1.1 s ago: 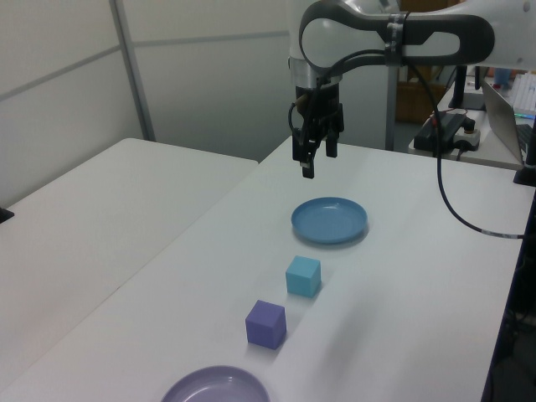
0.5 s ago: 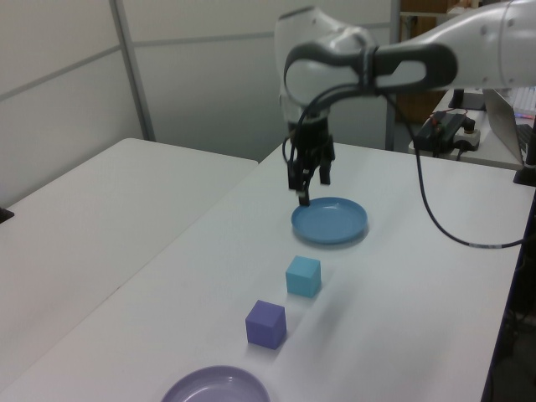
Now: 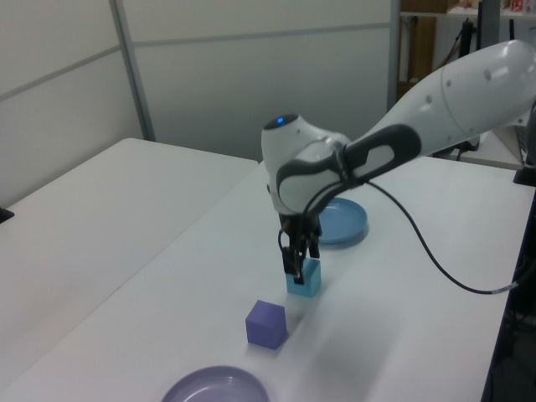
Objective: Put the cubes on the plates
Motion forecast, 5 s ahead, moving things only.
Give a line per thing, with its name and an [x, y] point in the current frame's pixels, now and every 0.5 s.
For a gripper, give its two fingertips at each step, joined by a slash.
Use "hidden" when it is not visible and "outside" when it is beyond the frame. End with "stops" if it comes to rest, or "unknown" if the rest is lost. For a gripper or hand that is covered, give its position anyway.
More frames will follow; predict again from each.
light blue cube: [303, 276] [303, 271] [308, 226] [320, 205] [323, 215] [321, 218] [321, 218] [321, 218] hidden hidden [321, 218]
purple cube: [265, 324] [265, 324] [265, 324] [265, 324] [265, 324] [265, 324] [265, 324] [265, 324] [271, 317] [249, 318] [220, 382]
gripper: [315, 258]/[301, 282] [319, 260]/[306, 286] [315, 232]/[302, 247] [342, 206]/[327, 219] [338, 206]/[318, 223] [302, 220]/[280, 239] [277, 276]/[258, 304] [280, 296]/[263, 325] [282, 309]/[271, 330] [261, 308]/[250, 331] [236, 368]/[222, 397]

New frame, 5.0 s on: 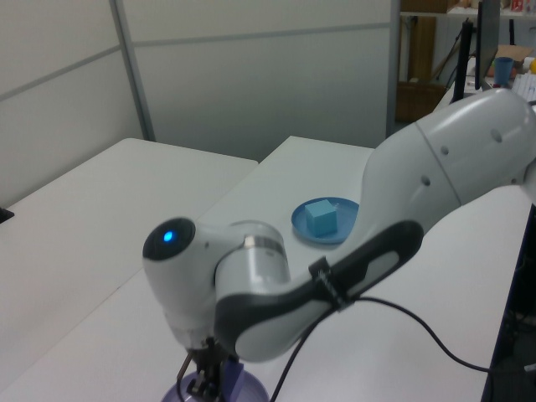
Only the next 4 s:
purple cube: [220, 382] [210, 389] stops
gripper: [236, 368]/[222, 397] [228, 362]/outside [251, 300]/[224, 342] [297, 196]/[274, 225] [316, 162]/[292, 185] [331, 162]/[309, 184] [328, 174]/[304, 196] [325, 180]/[301, 202] [321, 177]/[297, 199]

